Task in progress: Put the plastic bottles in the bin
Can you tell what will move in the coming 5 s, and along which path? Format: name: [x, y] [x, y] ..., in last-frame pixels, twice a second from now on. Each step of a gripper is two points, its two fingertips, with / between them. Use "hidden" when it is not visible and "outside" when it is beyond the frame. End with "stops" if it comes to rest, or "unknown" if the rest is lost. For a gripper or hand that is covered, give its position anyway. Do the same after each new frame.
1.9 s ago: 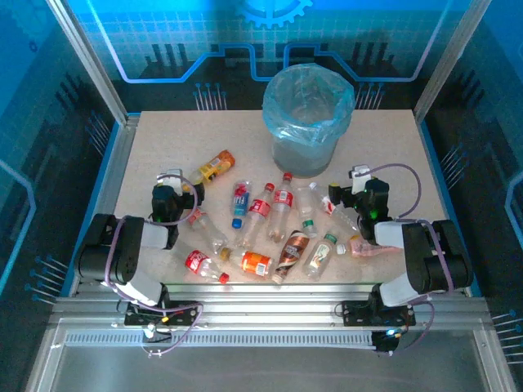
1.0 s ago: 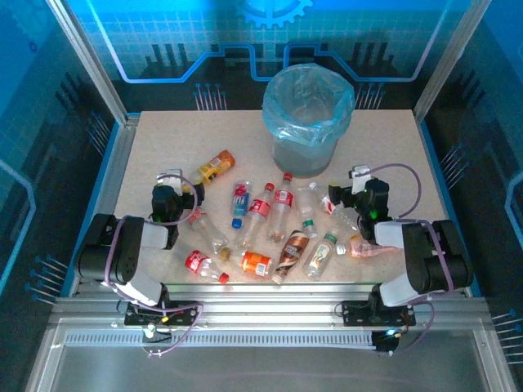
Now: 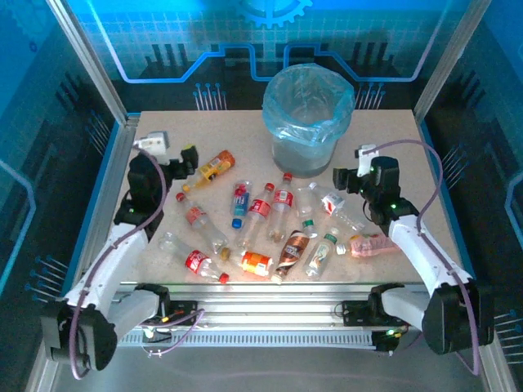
clear bottle with white cap: [337, 209] [337, 209] [337, 209] [338, 208] [349, 199] [373, 170] [352, 99] [312, 80] [299, 109] [299, 131] [303, 131]
robot's left gripper: [160, 148]/[189, 146] [232, 171]/[256, 181] [236, 176]/[259, 186] [234, 183]/[259, 192] [232, 182]/[257, 191] [237, 166]/[262, 175] [245, 141]/[271, 150] [253, 124]/[280, 129] [255, 127]/[282, 129] [247, 125]/[274, 125] [240, 126]/[268, 127]
robot's right gripper: [339, 169]/[363, 166] [324, 198]/[343, 190] [320, 196]/[342, 187] [321, 203]/[341, 195] [334, 195]/[350, 191] [363, 161]/[380, 161] [343, 88]/[363, 81] [294, 70]/[310, 63] [287, 75]/[306, 67] [286, 66]/[307, 57] [267, 71]/[287, 59]

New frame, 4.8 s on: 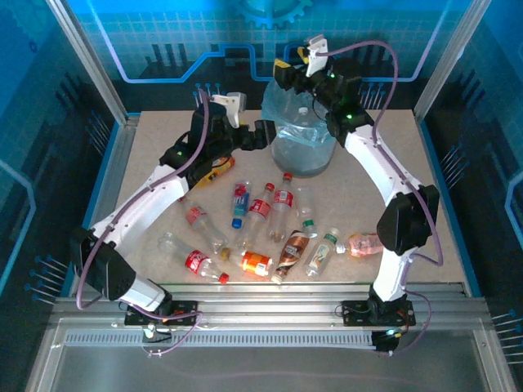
clear bottle with red cap: [203, 224] [203, 224] [203, 224] [203, 224] [203, 223] [204, 222] [204, 220] [228, 166] [251, 113] [275, 60] [297, 74]
robot's left gripper: [245, 124]/[272, 125] [226, 143]/[254, 146] [202, 198]/[230, 199] [184, 221]/[209, 214] [151, 218]/[179, 207] [140, 216]/[170, 205] [142, 215]/[173, 204] [143, 201]/[173, 191] [159, 157]/[185, 151] [240, 124]/[266, 126] [254, 125]/[280, 126]
robot's right gripper: [277, 62]/[298, 51] [244, 99]/[262, 84] [242, 182]/[257, 172] [226, 212]/[241, 200] [193, 210]/[209, 197] [187, 220]/[204, 205] [190, 219]/[203, 206] [181, 201]/[193, 189] [198, 128]/[211, 117] [261, 54]/[275, 44] [293, 66]/[306, 60]

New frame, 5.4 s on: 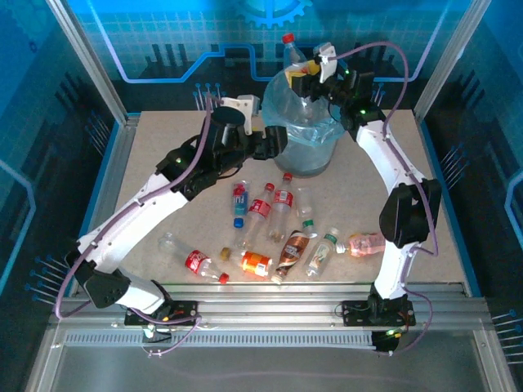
clear bottle with red cap: [299, 79] [296, 88] [293, 122] stops
cola bottle with red label: [191, 258] [191, 258] [191, 258] [191, 258] [191, 258] [191, 258] [191, 258] [191, 256] [190, 244] [188, 233] [190, 201]
robot's left gripper: [257, 131]/[283, 131] [258, 133]/[285, 134] [257, 132]/[284, 133] [253, 134]/[281, 135] [180, 178]/[211, 175] [136, 213]/[165, 199] [116, 218]/[135, 194] [128, 218]/[145, 193] [129, 218]/[147, 195] [128, 217]/[148, 195] [118, 190]/[138, 170]
robot's right gripper: [291, 75]/[303, 67] [288, 82]/[302, 73] [288, 77]/[302, 67] [286, 62]/[303, 52] [237, 124]/[251, 112] [195, 207]/[206, 188] [178, 243]/[192, 226] [171, 254]/[185, 235] [175, 257]/[185, 243] [170, 239]/[179, 230] [171, 198]/[181, 190]

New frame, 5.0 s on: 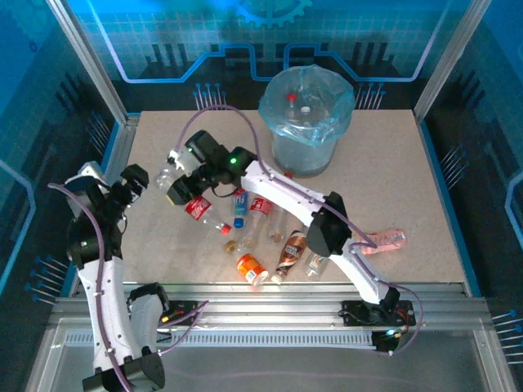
cola bottle with red label: [190, 201] [236, 129] [293, 78] [288, 84] [284, 91] [285, 116] [287, 128] [288, 137] stops
robot's left gripper: [118, 191]/[138, 170] [163, 152]/[187, 148] [225, 115]/[254, 121] [249, 100]/[277, 108] [256, 103]/[283, 111] [255, 103]/[282, 111] [253, 110]/[281, 118] [253, 110]/[280, 118] [254, 110]/[281, 117] [251, 109]/[279, 115] [185, 133]/[213, 126]
robot's right gripper: [171, 199]/[180, 191] [218, 119]/[229, 113] [277, 60]/[290, 55] [284, 49]/[297, 45] [276, 64]/[291, 59] [276, 65]/[292, 59] [282, 69]/[297, 66] [275, 105]/[288, 103] [274, 98]/[288, 94] [274, 93]/[289, 89] [243, 77]/[262, 62]

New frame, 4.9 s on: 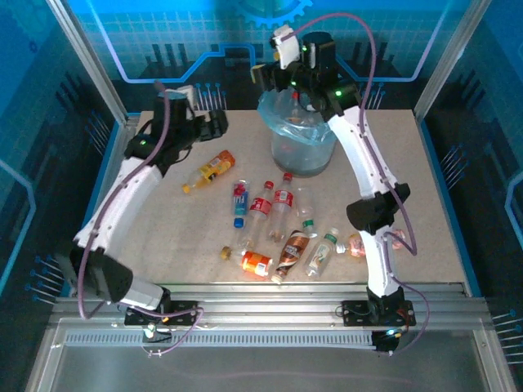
yellow juice bottle: [210, 171] [210, 171] [210, 171] [210, 171] [205, 169] [200, 168] [196, 141] [244, 85] [307, 61] [322, 75] [313, 111]
robot's left gripper: [194, 124]/[222, 118] [161, 173]/[187, 161] [193, 146]/[218, 147] [207, 150]/[228, 161] [214, 160]/[229, 170] [213, 165]/[224, 171] [193, 124]/[206, 126] [230, 63]/[244, 63] [309, 39]/[324, 45] [313, 64]/[332, 73] [311, 64]/[333, 73]
robot's right gripper: [255, 70]/[274, 58] [205, 148]/[218, 131] [229, 160]/[243, 144] [278, 145]/[298, 128] [279, 156]/[297, 139] [281, 152]/[300, 135] [292, 147]/[312, 129] [310, 141]/[331, 125] [319, 136]/[341, 122] stops

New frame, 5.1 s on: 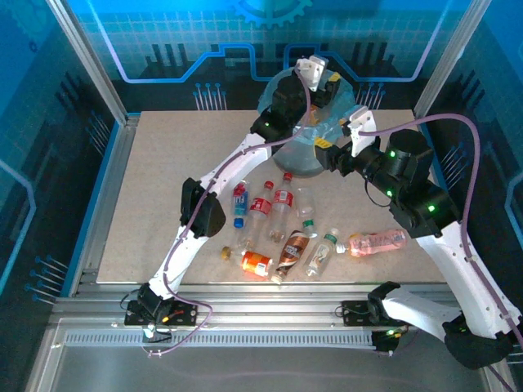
yellow juice bottle: [311, 118] [302, 125] stops
pink bottle with white cap: [373, 243] [373, 243] [373, 243] [373, 243] [373, 243] [373, 245] [374, 242] [376, 221] [379, 200] [362, 136] [349, 91]
robot's left gripper: [311, 65]/[333, 74] [309, 65]/[330, 73] [287, 48]/[313, 55] [256, 120]/[282, 130] [315, 198]/[322, 231] [339, 217]/[341, 251] [340, 215]/[342, 249] [335, 206]/[340, 239] [303, 164]/[321, 191] [268, 120]/[292, 131] [253, 115]/[278, 120]
robot's right gripper: [318, 138]/[340, 123] [316, 139]/[338, 124] [308, 141]/[329, 127] [328, 181]/[353, 179] [382, 213]/[403, 235] [379, 218]/[395, 245] [376, 222]/[389, 245] [379, 220]/[388, 234] [391, 182]/[402, 194] [373, 115]/[389, 121] [321, 48]/[338, 49]

